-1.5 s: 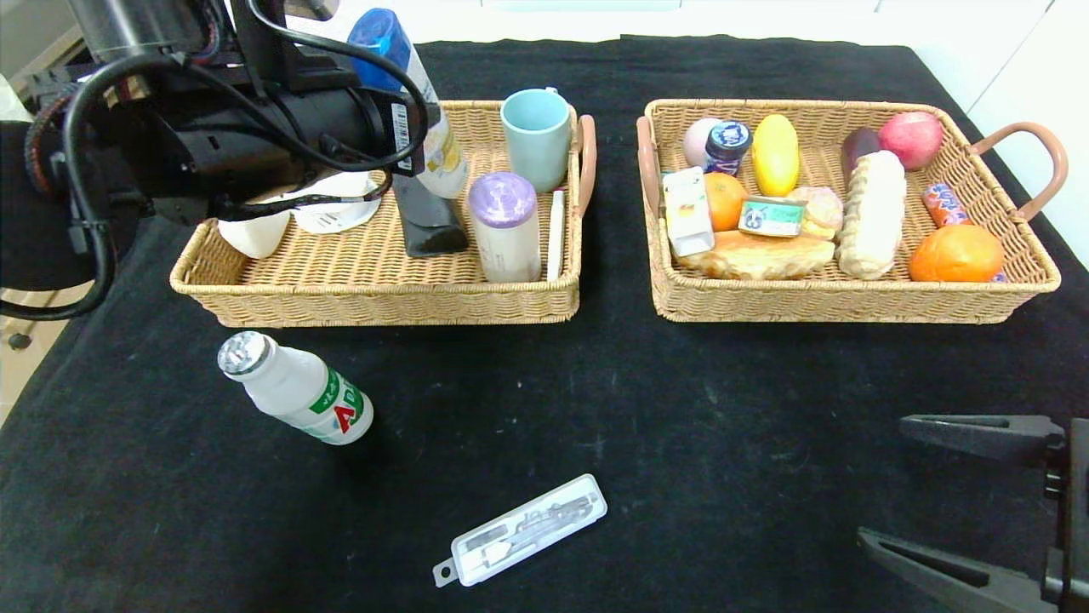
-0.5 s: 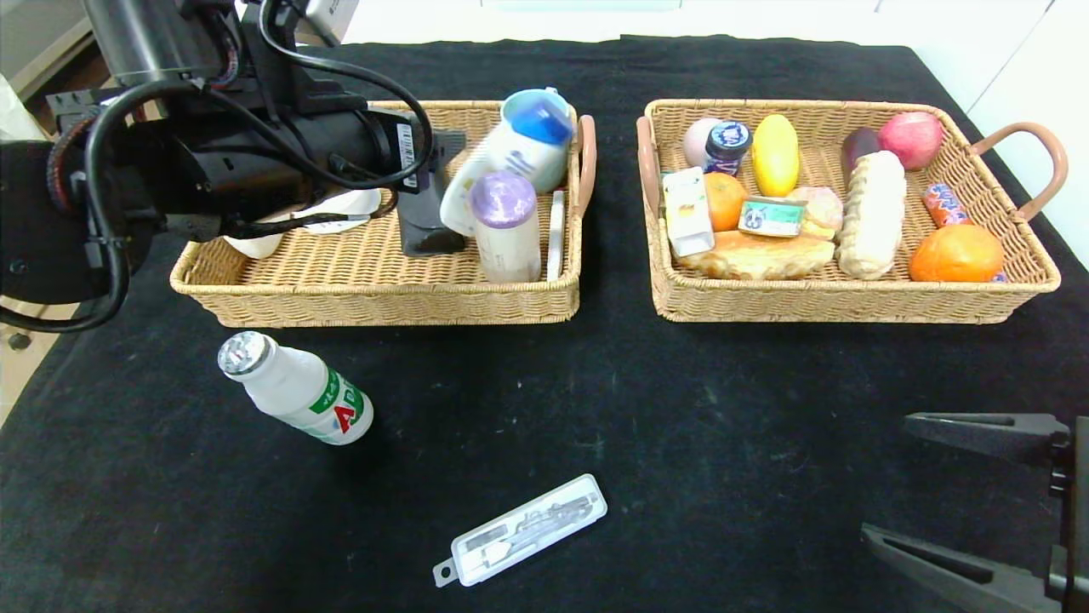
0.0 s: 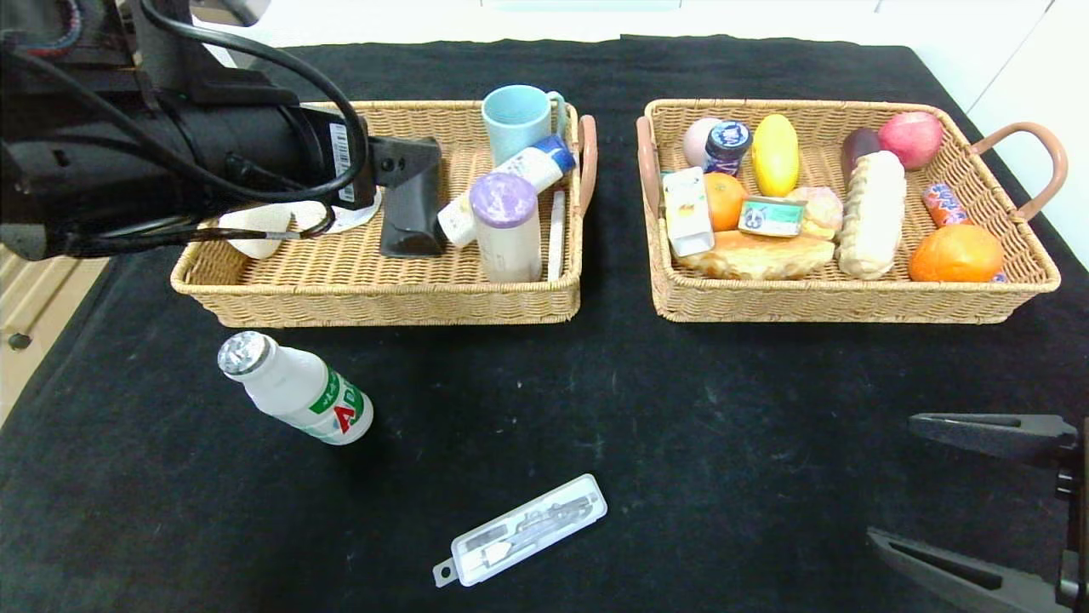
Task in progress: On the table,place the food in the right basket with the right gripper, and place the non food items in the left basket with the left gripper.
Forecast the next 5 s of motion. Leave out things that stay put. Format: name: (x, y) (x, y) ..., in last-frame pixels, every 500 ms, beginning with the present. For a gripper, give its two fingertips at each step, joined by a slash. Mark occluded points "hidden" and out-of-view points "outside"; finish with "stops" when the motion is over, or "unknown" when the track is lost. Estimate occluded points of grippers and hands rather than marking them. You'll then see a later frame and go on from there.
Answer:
clear plastic case: (524, 531) (524, 531) (524, 531) (524, 531) (524, 531) (524, 531) (527, 530) (546, 520) (550, 523) stops
left gripper: (357, 112)/(441, 152) (374, 237)/(458, 308) (391, 362)/(476, 465) (420, 422)/(498, 525) (451, 472)/(521, 572) (473, 488)/(538, 579) (493, 490)/(552, 571) (511, 491)/(564, 566) (521, 499)/(564, 559) (532, 512)/(555, 547) (534, 515)/(558, 550)
right gripper: (866, 533)/(909, 421) (870, 534)/(912, 421) (874, 535)/(915, 421) (908, 528)/(947, 408) (946, 520)/(984, 394) (953, 518)/(991, 392) (949, 519)/(986, 394) (944, 520)/(981, 395) stops

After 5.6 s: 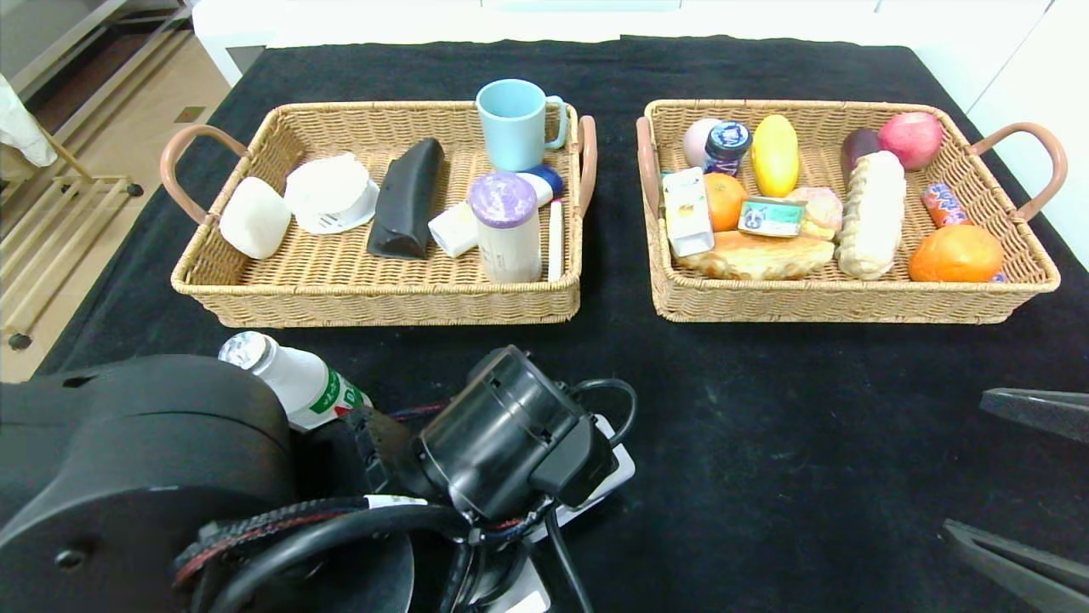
clear plastic case: (553, 502) (532, 477) (525, 399) (501, 291) (452, 216) (415, 170) (412, 161) (423, 162) (436, 206) stops
left gripper: (533, 492)/(556, 524) (511, 469)/(537, 500) (503, 399)/(533, 431) (476, 299)/(509, 326) (430, 230)/(466, 250) (397, 180)/(435, 193) (396, 163)/(434, 173) (406, 163)/(445, 170) (388, 150)/(463, 184) (367, 137)/(452, 171) (251, 145)/(359, 187)
right gripper: (943, 526)/(980, 398) (967, 519)/(1001, 390) (961, 518)/(998, 389) (950, 518)/(988, 393) (945, 520)/(984, 396) (944, 521)/(982, 397) (944, 521)/(982, 397) (944, 521)/(982, 397) (943, 523)/(980, 398) (939, 524)/(978, 400) (929, 529)/(968, 406)

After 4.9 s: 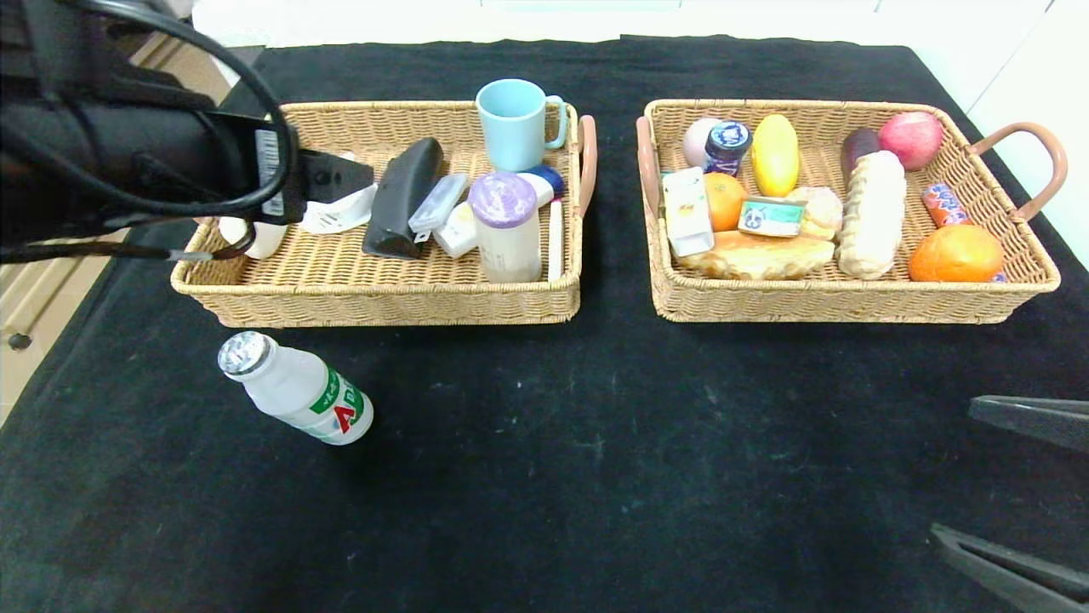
left gripper: (272, 129)/(374, 174) (114, 246)/(256, 273) (66, 364)/(202, 404) (98, 447)/(223, 496) (143, 446)/(265, 490) (196, 410)/(314, 443) (241, 381)/(353, 405) (271, 361)/(374, 381) (284, 351)/(378, 368) (296, 354)/(364, 369) (301, 357)/(357, 370)
right gripper: (931, 528)/(970, 405) (918, 536)/(956, 413) (909, 540)/(948, 417) stops

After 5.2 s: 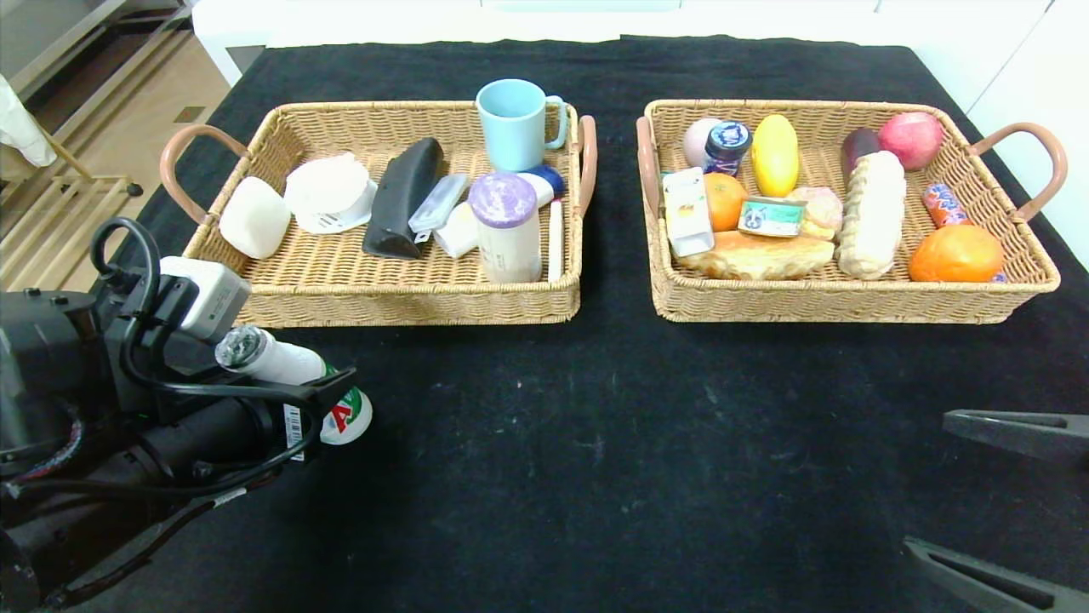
white milk drink bottle with green label: (298, 387) (271, 375) (272, 376) (382, 342) (528, 368) (641, 377) (709, 368) hidden hidden hidden (732, 393)
left gripper: (301, 358)/(357, 371) (277, 346)/(337, 360) (289, 347)/(356, 363) (402, 322)/(468, 338) (541, 347)/(601, 370) (646, 363)/(701, 389) (701, 355)/(749, 382) (715, 361)/(762, 387) (717, 370)/(764, 397) (713, 374)/(767, 405) (695, 365)/(778, 415)
right gripper: (904, 541)/(943, 419) (910, 543)/(947, 419) (922, 541)/(960, 414) (923, 533)/(960, 406) (927, 509)/(966, 390) (964, 468)/(1010, 356) (1011, 411)/(1067, 312) outside outside outside outside

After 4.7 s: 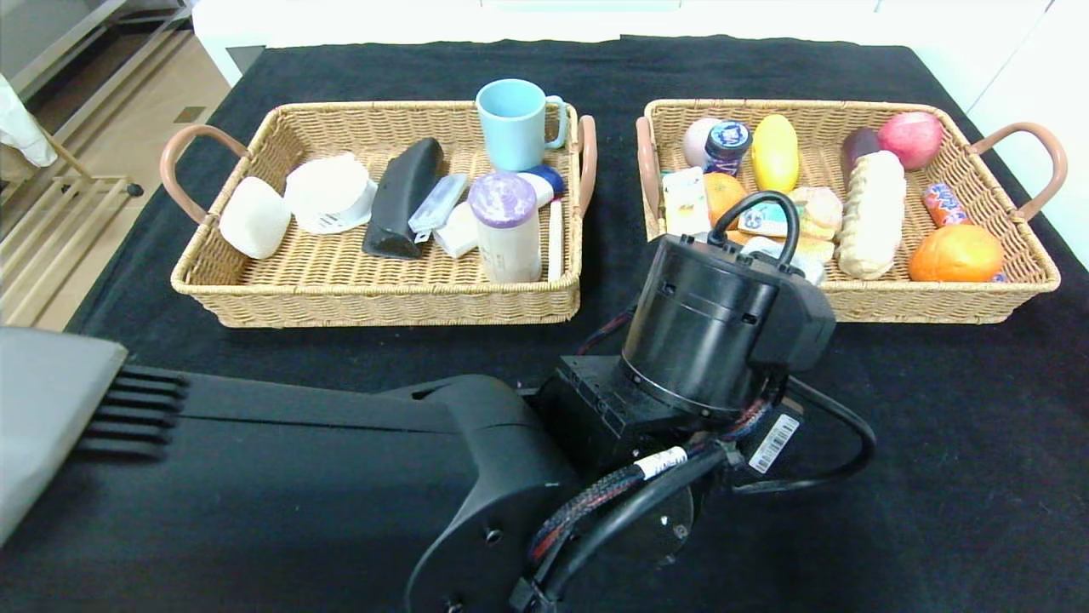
left gripper: (711, 373)/(769, 407) (687, 362)/(782, 420) (628, 373)/(733, 457) (475, 403)/(583, 512) (387, 400)/(477, 475) (379, 400)/(471, 471) (371, 400)/(464, 467) stops
right gripper: outside outside outside (1005, 373)/(1072, 306) (940, 422)/(995, 346) (892, 457)/(951, 375) (844, 492)/(907, 403) (799, 516)/(867, 423) (761, 518)/(832, 426) (730, 487)/(808, 402) (701, 445)/(789, 370)

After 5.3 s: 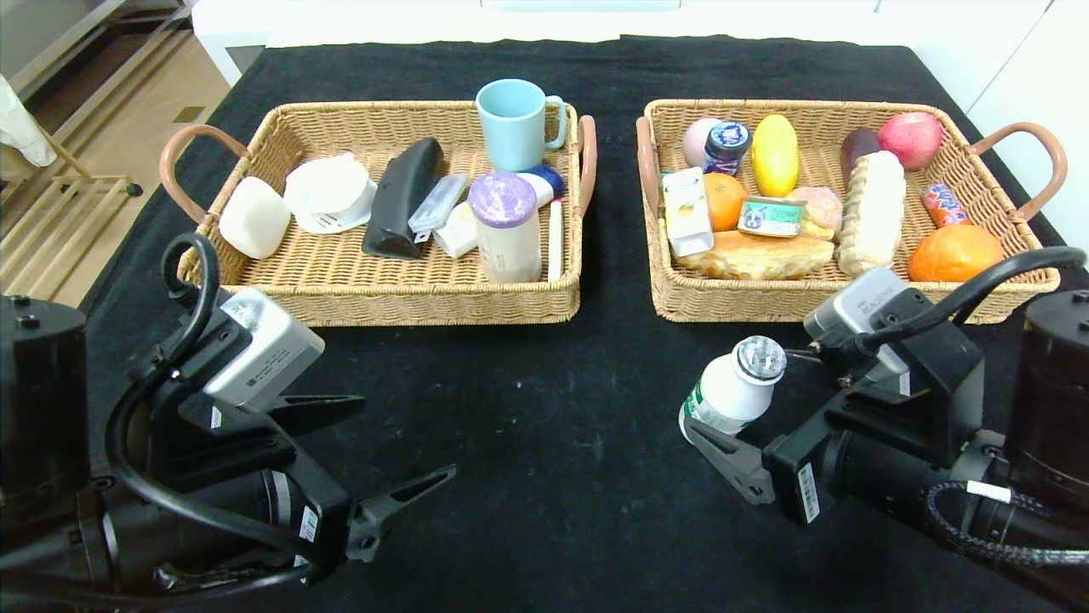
white milk drink bottle with green label: (732, 393) (731, 393) (728, 395) (726, 400) (765, 362) (867, 260) (968, 157) (968, 148) (965, 144) (946, 171) (915, 194)
right gripper: (686, 422)/(779, 352) (685, 410)/(773, 350) (694, 405)/(755, 366) (692, 413)/(751, 371) (730, 375)/(787, 335) (827, 269)/(882, 238) (924, 163)/(977, 140) (929, 153)/(980, 135) (931, 149)/(980, 134) (915, 163)/(971, 146) (893, 167)/(977, 146)

